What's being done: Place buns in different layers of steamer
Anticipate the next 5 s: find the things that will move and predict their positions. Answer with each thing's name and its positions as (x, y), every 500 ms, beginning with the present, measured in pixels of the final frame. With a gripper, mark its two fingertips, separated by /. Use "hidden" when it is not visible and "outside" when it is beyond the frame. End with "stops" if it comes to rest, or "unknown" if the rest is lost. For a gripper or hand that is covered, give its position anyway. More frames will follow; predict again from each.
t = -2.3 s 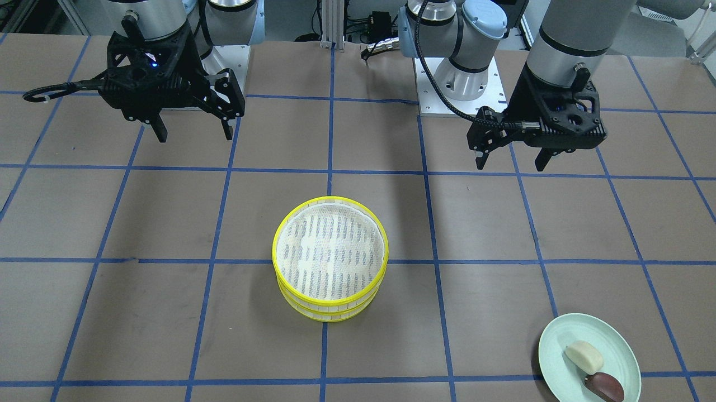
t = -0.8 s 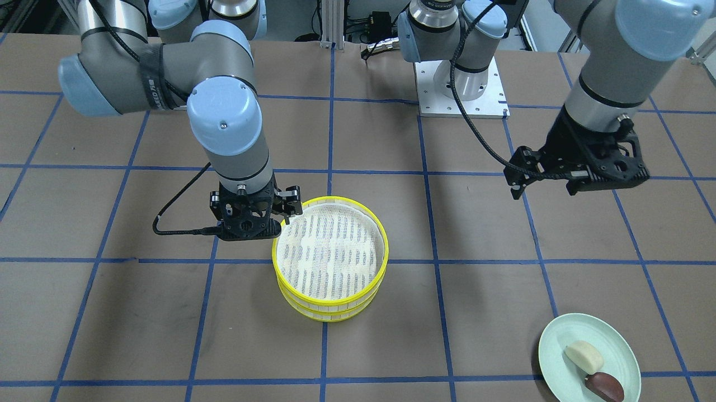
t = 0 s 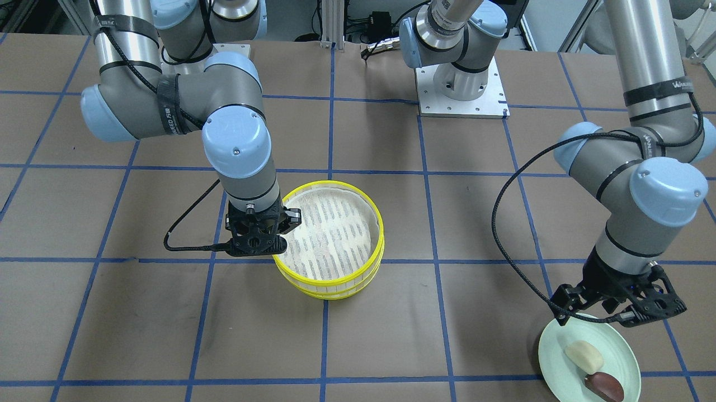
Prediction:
yellow-rimmed steamer layer: (329, 236) (275, 210) (222, 184) (169, 158) (166, 154) (166, 152) (167, 151) stops
white bun: (584, 356) hidden hidden hidden hidden hidden hidden hidden (351, 269) (333, 251) (315, 233)
robot's left gripper: (603, 309)/(559, 320) (606, 326)/(567, 339) (612, 344)/(574, 358) (601, 361)/(570, 374) (591, 371)/(584, 373) (576, 366)/(571, 368) (498, 350)/(494, 352) (400, 311)/(396, 313) (341, 274)/(337, 276) (338, 262)/(320, 268) (345, 253)/(307, 265)
robot's right gripper: (272, 238)/(268, 238) (241, 221)/(236, 221) (140, 178)/(134, 178) (98, 154)/(93, 154) (97, 153)/(91, 154) (98, 152)/(92, 152) stops

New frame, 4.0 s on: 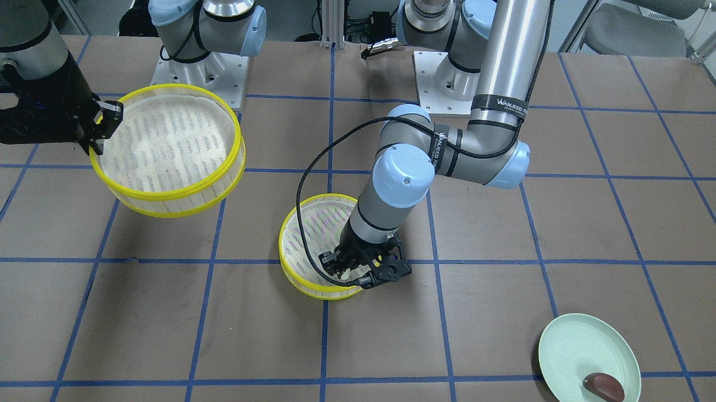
yellow-rimmed steamer layer: (168, 151) (170, 150) (172, 150) (189, 159) (254, 200) (304, 229) (320, 231) (327, 233) stops
white bun: (351, 269) (333, 251) (315, 233) (301, 220) hidden hidden hidden hidden hidden hidden hidden
robot's left gripper: (341, 274)/(337, 276) (338, 262)/(320, 268) (345, 253)/(307, 265) (374, 270)/(334, 280) (483, 309)/(440, 313) (560, 334)/(517, 336) (600, 360)/(554, 359) (618, 384)/(570, 376) (634, 391)/(584, 377) (627, 392)/(582, 378) (611, 391)/(588, 384)
robot's right gripper: (99, 151)/(93, 151) (100, 151)/(94, 151) (103, 151)/(97, 151) (112, 154)/(106, 154) (188, 195)/(183, 195) (249, 231)/(244, 232) (267, 234)/(262, 234) (273, 234)/(269, 234) stops

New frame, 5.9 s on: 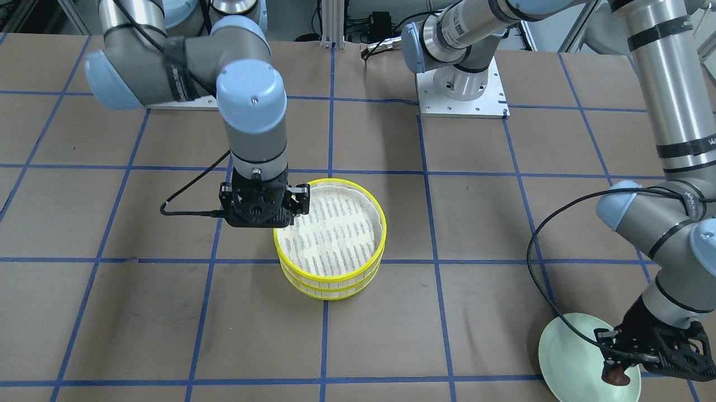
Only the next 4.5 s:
brown bun: (616, 375) (561, 355) (505, 336) (445, 300) (381, 250) (336, 222) (310, 221) (296, 226) stops
robot's left gripper: (613, 372)/(606, 371) (597, 364)/(590, 364) (521, 343)/(514, 344) (436, 294)/(430, 294) (371, 238)/(364, 239) (351, 214)/(330, 216) (356, 204)/(311, 207) (416, 209)/(367, 208) (521, 192)/(469, 194) (535, 148)/(481, 148)
robot's right gripper: (288, 220)/(249, 219) (270, 146)/(212, 144) (251, 141)/(191, 139) (205, 141)/(143, 140) stops

